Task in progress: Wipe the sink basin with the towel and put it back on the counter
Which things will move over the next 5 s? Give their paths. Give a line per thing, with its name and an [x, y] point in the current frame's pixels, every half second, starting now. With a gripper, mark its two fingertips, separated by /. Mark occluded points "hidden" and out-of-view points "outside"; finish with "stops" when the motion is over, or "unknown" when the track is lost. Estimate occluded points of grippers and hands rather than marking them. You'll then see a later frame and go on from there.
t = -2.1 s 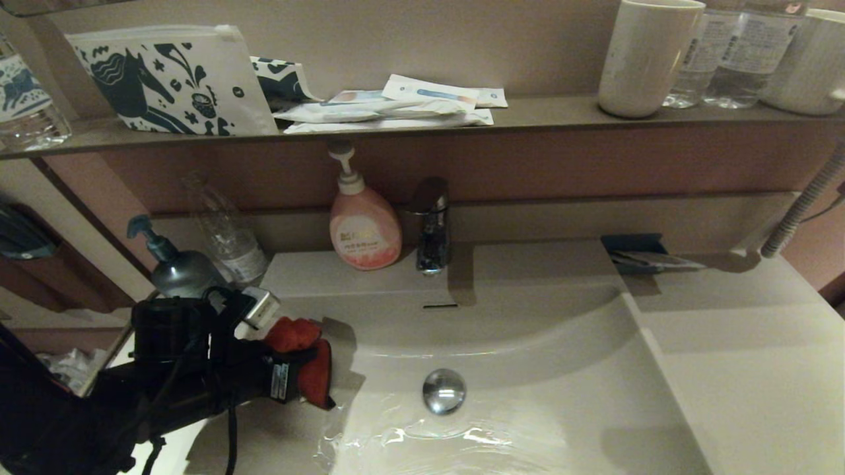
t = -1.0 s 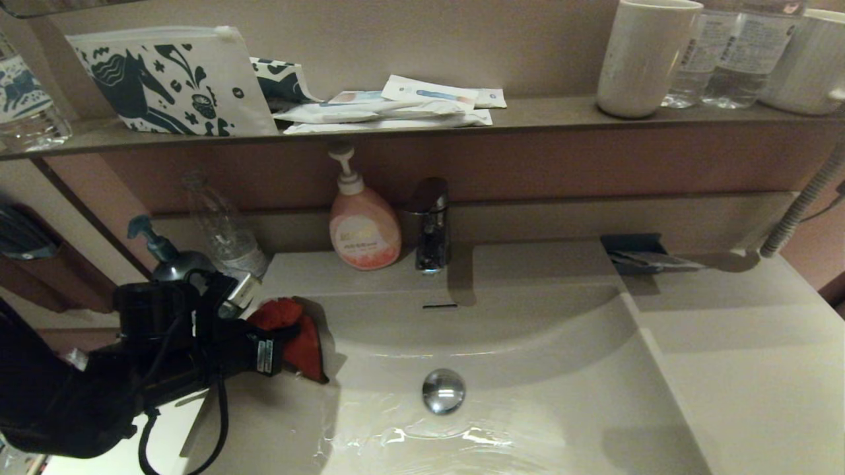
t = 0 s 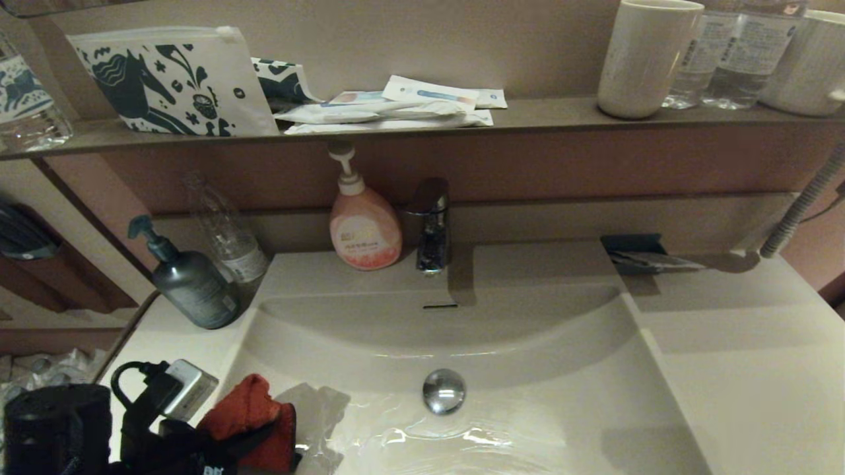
red towel: [251, 425] [214, 427] [203, 446] [248, 403] [282, 353] [297, 336] [299, 341] [284, 350] [211, 354] [186, 347] [175, 334]
robot's left gripper: [266, 424]/[269, 425] [233, 424]/[236, 426] [224, 453]/[227, 455] [264, 400]/[266, 402] [296, 345]/[299, 346] [308, 329]/[310, 330] [307, 341]/[309, 342] [294, 349]/[296, 350] [227, 352]/[230, 353] [186, 348]/[189, 349] [190, 329]/[193, 330]

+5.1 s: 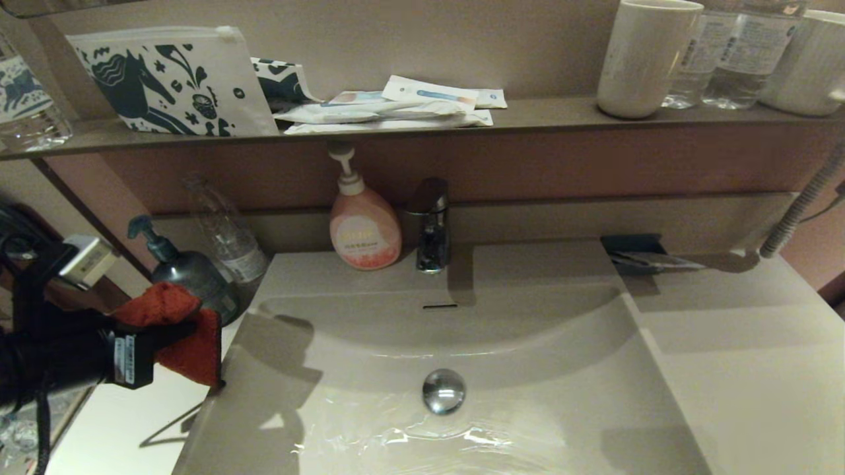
red towel: [174, 331] [155, 334] [165, 339] [157, 325] [158, 322] [153, 327] [144, 371] [168, 379] [188, 359] [178, 365] [157, 390]
robot's left gripper: [189, 328]/[192, 328] [163, 330]/[166, 331] [172, 334]/[175, 334] [169, 312]/[171, 312] [182, 301]/[184, 301] [171, 329]/[173, 329] [153, 364]/[155, 364] [175, 384]/[178, 384] [204, 342]/[207, 342] [192, 365]/[194, 365] [171, 410]/[173, 410]

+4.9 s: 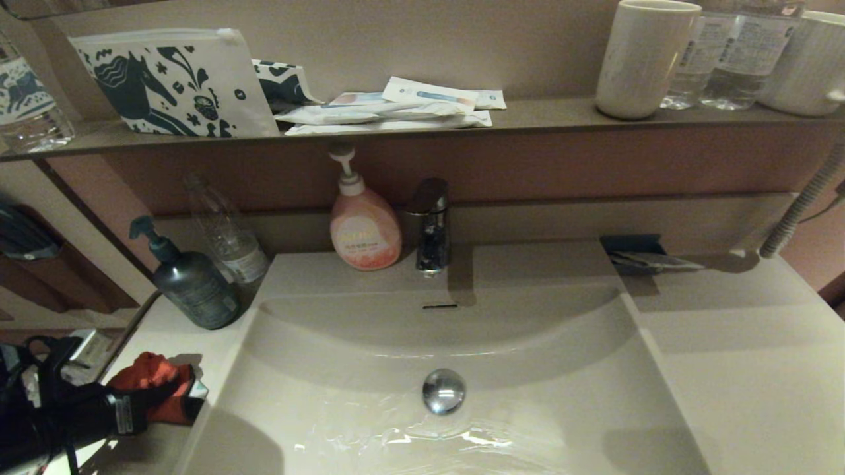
red towel: [160, 388] [153, 391] [184, 331] [185, 332] [185, 340] [186, 347] stops
robot's left gripper: [175, 403]/[177, 403] [162, 385]/[165, 385] [191, 327]/[194, 328] [178, 323]/[210, 328] [149, 344]/[206, 351] [132, 376]/[186, 385] [153, 381]/[155, 381] [78, 432]/[80, 432] outside outside outside

